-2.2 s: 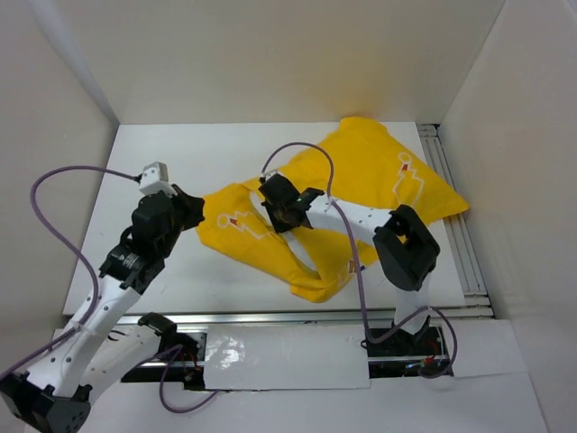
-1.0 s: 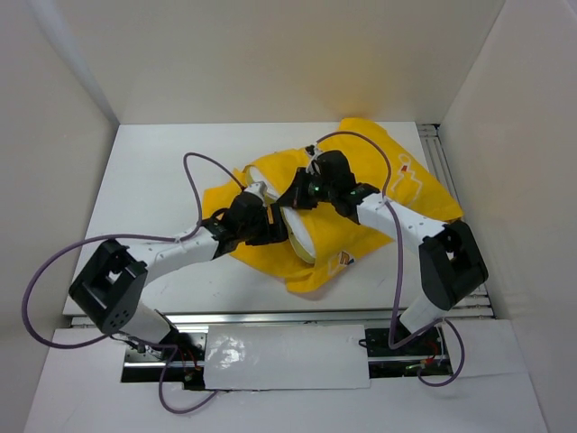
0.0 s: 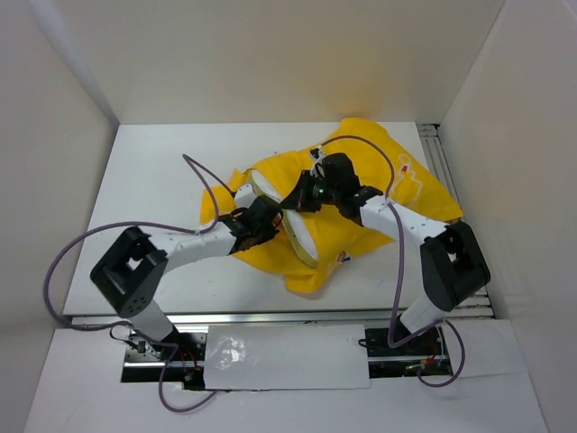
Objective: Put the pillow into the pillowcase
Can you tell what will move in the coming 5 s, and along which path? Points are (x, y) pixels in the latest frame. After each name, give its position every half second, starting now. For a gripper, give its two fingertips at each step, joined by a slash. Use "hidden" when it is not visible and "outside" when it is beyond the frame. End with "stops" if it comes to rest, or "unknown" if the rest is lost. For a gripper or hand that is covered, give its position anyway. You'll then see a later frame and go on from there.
yellow Pikachu pillowcase: (334, 203) (320, 203) (317, 211) (304, 219) (299, 224) (308, 231) (305, 261) (304, 262) (298, 262) (301, 257) (306, 251)
white pillow: (338, 198) (323, 201) (312, 212) (300, 222) (294, 226) (305, 232) (304, 264) (301, 265) (292, 264) hidden hidden
robot's left gripper: (270, 230)/(270, 230) (221, 209)/(221, 209) (210, 226)/(210, 226) (207, 226)/(207, 226) (204, 226)/(204, 226) (198, 234)/(198, 234) (205, 212)/(205, 212) (209, 211)/(209, 211) (207, 210)/(207, 210) (202, 198)/(202, 198) (220, 199)/(220, 199)
robot's right gripper: (282, 204)/(282, 204) (284, 200)/(284, 200) (265, 220)/(265, 220) (246, 216)/(262, 204) (198, 211)/(211, 197) (232, 204)/(232, 204) (258, 212)/(258, 212) (251, 227)/(251, 227) (236, 235)/(236, 235) (254, 196)/(254, 196) (258, 190)/(282, 180)

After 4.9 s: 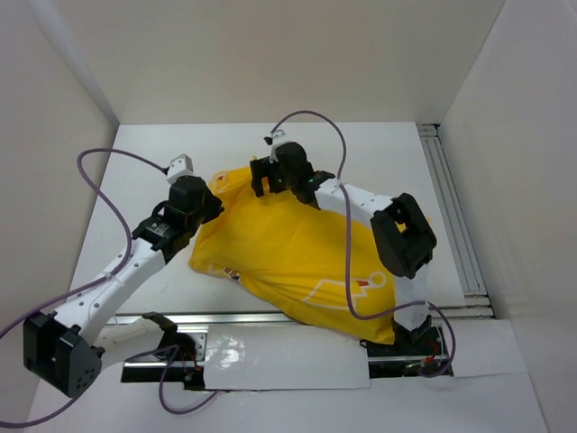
yellow Pikachu pillowcase: (307, 251) (305, 250) (307, 242) (308, 225) (307, 223) stops
robot's left gripper: (219, 200)/(219, 200) (209, 194)/(209, 194) (187, 213)/(187, 213) (186, 215)/(186, 215) (218, 215)/(227, 211) (196, 184)/(223, 170) (211, 215)/(238, 206) (204, 159)/(229, 149) (212, 172)/(235, 163) (230, 169)/(230, 169) (202, 162)/(202, 162)
robot's right gripper: (253, 185)/(277, 176) (228, 245)/(245, 222) (238, 241)/(238, 241) (248, 222)/(248, 222) (235, 224)/(252, 217) (302, 165)/(332, 167) (358, 189)/(386, 198) (367, 190)/(394, 200) (375, 177)/(402, 188) (386, 164)/(412, 177) (394, 175)/(415, 192)

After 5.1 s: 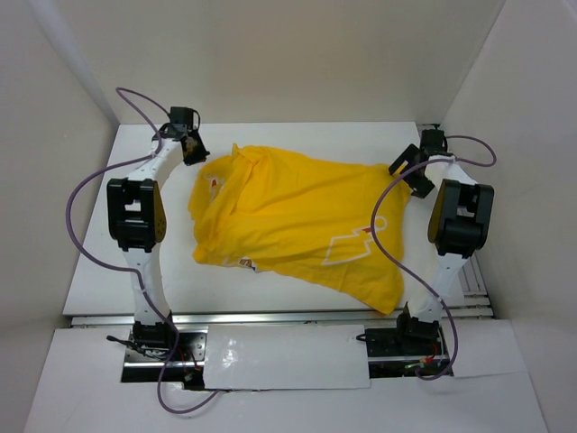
yellow Pikachu pillowcase: (303, 223) (300, 222) (326, 197) (325, 204) (317, 184) (295, 128) (306, 133) (290, 134) (278, 181) (270, 203) (270, 205)
robot's left gripper: (203, 160)/(203, 160) (207, 163)/(210, 161) (204, 173)/(226, 165) (222, 175)/(238, 169) (221, 163)/(221, 163) (145, 86)/(145, 86) (160, 83)/(160, 83) (159, 73)/(159, 73) (170, 235)/(175, 228) (139, 227)/(156, 200) (201, 251)/(214, 243)
robot's right gripper: (391, 176)/(411, 193) (394, 179)/(394, 179) (416, 125)/(416, 125) (416, 141)/(416, 141) (420, 123)/(420, 123) (445, 63)/(445, 63) (438, 52)/(438, 52) (426, 39)/(426, 39) (392, 203)/(411, 213) (423, 171)/(446, 192) (368, 193)/(395, 205)

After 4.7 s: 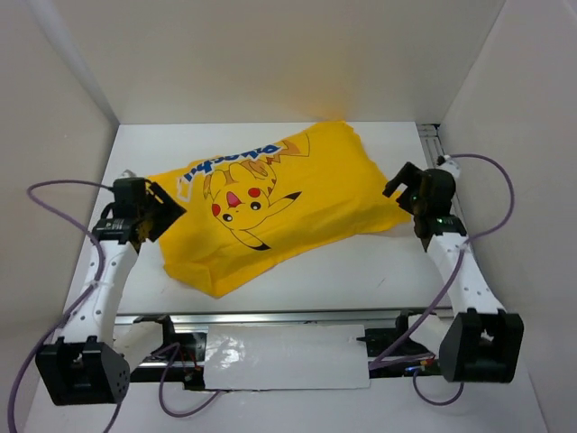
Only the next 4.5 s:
robot's left gripper: (168, 226)/(184, 209) (200, 284)/(213, 276) (180, 286)/(195, 267) (177, 242)/(200, 218) (180, 269)/(201, 247) (166, 280)/(183, 255) (130, 189)/(150, 163) (166, 174)/(194, 158) (172, 181)/(202, 167) unknown
robot's right gripper: (389, 184)/(413, 200) (375, 193)/(401, 207) (388, 194)/(412, 211) (384, 182)/(405, 195) (394, 211)/(403, 219) (398, 216)/(404, 222) (412, 161)/(436, 180) (404, 151)/(433, 164) (403, 153)/(432, 165) unknown

